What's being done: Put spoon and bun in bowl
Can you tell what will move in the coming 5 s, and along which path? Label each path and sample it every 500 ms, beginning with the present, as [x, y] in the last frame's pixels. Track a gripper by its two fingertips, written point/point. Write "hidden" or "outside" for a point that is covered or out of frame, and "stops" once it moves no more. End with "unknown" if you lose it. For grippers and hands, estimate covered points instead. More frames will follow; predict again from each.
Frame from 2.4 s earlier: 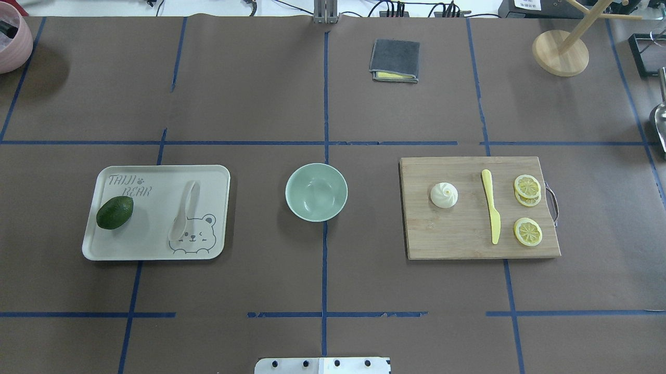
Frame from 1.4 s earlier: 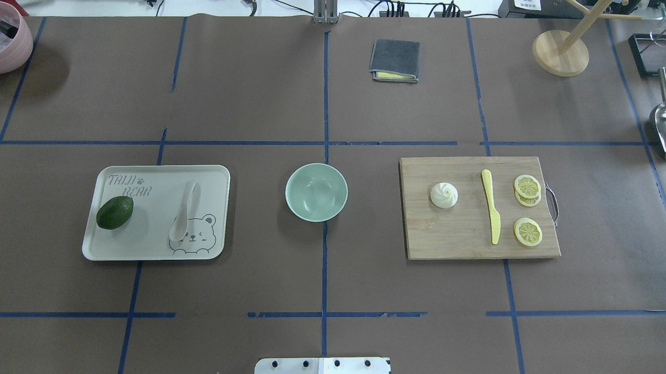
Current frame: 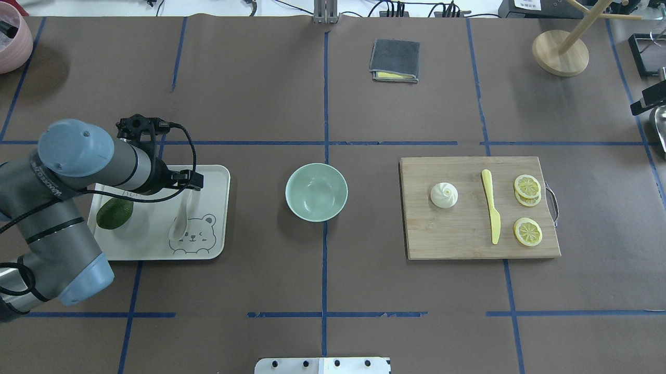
white ceramic spoon: [184, 212] [184, 212] [184, 212] [184, 212] hidden hidden [188, 168] [196, 165] [197, 166] [216, 167] [255, 172]
white steamed bun: [444, 194] [444, 194] [444, 194] [444, 194] [444, 194] [444, 194] [444, 194] [444, 194] [444, 194] [445, 192] [450, 181]
robot's left gripper: [159, 186]/[196, 185] [166, 194]/[200, 194] [169, 197]/[200, 198] [181, 200]/[189, 200] [181, 199]/[184, 199] [172, 172]/[176, 172] [190, 142]/[193, 141] [194, 140]/[197, 139] [194, 141]/[197, 140] [212, 146]/[215, 145] [250, 148]/[253, 147]
robot's right gripper: [633, 111]/outside [606, 109]/[645, 111] [591, 109]/[630, 112] [583, 109]/[621, 112] [553, 111]/[592, 115] [483, 147]/[523, 150] [441, 191]/[479, 192] [429, 199]/[466, 199] [426, 198]/[460, 197] [434, 193]/[451, 193] [443, 179]/[450, 179]

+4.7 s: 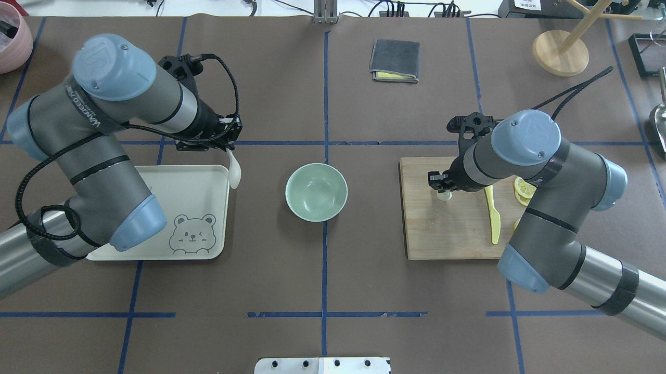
white ceramic spoon: [233, 168] [270, 174] [289, 183] [305, 192] [310, 189] stops
white steamed bun: [445, 189] [453, 175] [459, 167] [464, 160] [443, 159] [421, 158] [372, 174] [338, 184] [327, 185] [327, 187] [328, 193]
robot's left gripper: [228, 146]/[231, 145] [268, 156]/[271, 155] [292, 170]/[295, 169] [297, 174]/[302, 171] [281, 178]/[313, 160] [243, 151]/[281, 138] [190, 124]/[232, 117] [153, 105]/[197, 99] [136, 99]/[179, 94] [121, 94]/[166, 93] [95, 84]/[141, 86]
robot's right gripper: [440, 188]/[447, 188] [448, 171]/[454, 172] [455, 162]/[460, 162] [455, 161]/[460, 161] [451, 159]/[456, 160] [414, 157]/[419, 157] [356, 176]/[361, 176] [328, 184]/[333, 184] [300, 178]/[327, 181] [291, 175]/[332, 180] [291, 175]/[331, 180]

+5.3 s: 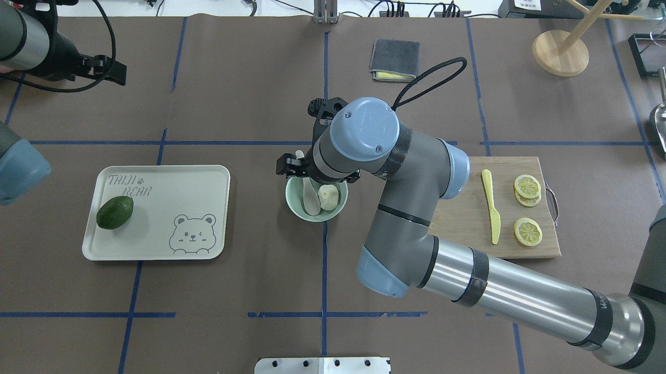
robot's left gripper: [73, 75]/[120, 80] [1, 65]/[49, 75] outside outside outside outside outside outside outside stops
robot's right gripper: [290, 175]/[331, 180] [295, 172]/[335, 176] [352, 155]/[396, 154] [490, 130]/[533, 123] [618, 131]/[654, 120] outside outside outside outside stops

